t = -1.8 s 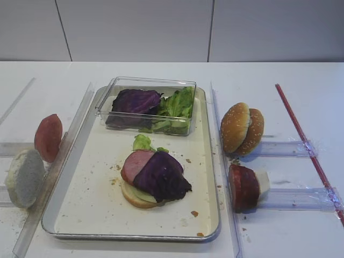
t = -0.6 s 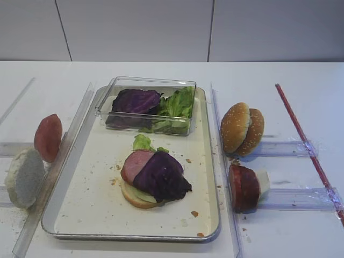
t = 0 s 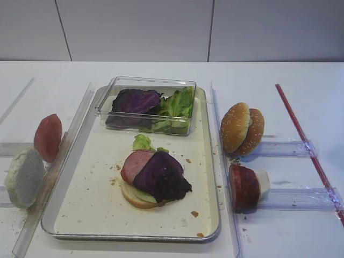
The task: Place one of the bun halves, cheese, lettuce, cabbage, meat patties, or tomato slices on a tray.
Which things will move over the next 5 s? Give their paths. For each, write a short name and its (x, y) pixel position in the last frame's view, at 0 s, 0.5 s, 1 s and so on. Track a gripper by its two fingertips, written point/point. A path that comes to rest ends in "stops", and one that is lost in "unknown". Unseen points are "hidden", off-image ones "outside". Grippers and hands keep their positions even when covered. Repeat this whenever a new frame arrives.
robot's right gripper: outside (290, 68)/(327, 73) (238, 86)/(269, 89) (225, 92)/(255, 98) (218, 104)/(247, 110) (211, 111)/(239, 119) (206, 121)/(234, 130) (214, 125)/(229, 130) (219, 128)/(228, 130) (221, 130)/(228, 132) (221, 131)/(228, 133)

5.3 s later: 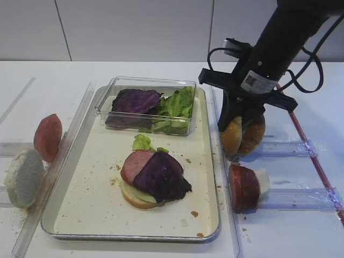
sesame bun top: (232, 131) (229, 127) (226, 122) (224, 118) (220, 108) (207, 106) (182, 115) (155, 125) (130, 124) (117, 126) (122, 133)
robot's right gripper: (221, 129)/(227, 131) (217, 118)/(224, 120) (215, 116)/(221, 118) (213, 115)/(220, 117) (211, 106)/(217, 109) (197, 101)/(203, 104) (169, 112)/(176, 114) (141, 121)/(148, 124) (111, 122)/(118, 125) (87, 123)/(94, 128) (108, 130)/(112, 136)

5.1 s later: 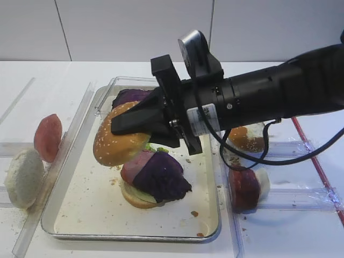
sesame bun top: (123, 134) (131, 144) (138, 149) (143, 147) (147, 146) (151, 150) (156, 156) (159, 157) (158, 158) (158, 160) (159, 162)
robot's right gripper: (112, 127)/(117, 133) (120, 140)/(124, 146) (128, 144)/(133, 149) (140, 139)/(144, 144) (138, 139)/(142, 144) (142, 146)/(146, 151) (142, 151)/(156, 163) (146, 153)/(165, 166) (149, 159)/(171, 170) (158, 163)/(181, 168) (162, 166)/(187, 170)

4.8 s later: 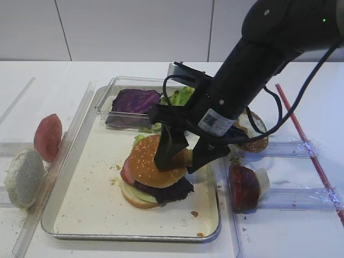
robot's right gripper: (160, 166)/(184, 170) (168, 159)/(193, 162) (171, 155)/(197, 158) (184, 143)/(211, 145) (188, 129)/(215, 131) (197, 127)/(224, 127) (218, 108)/(245, 108) (271, 94)/(300, 96) (332, 108)/outside outside outside

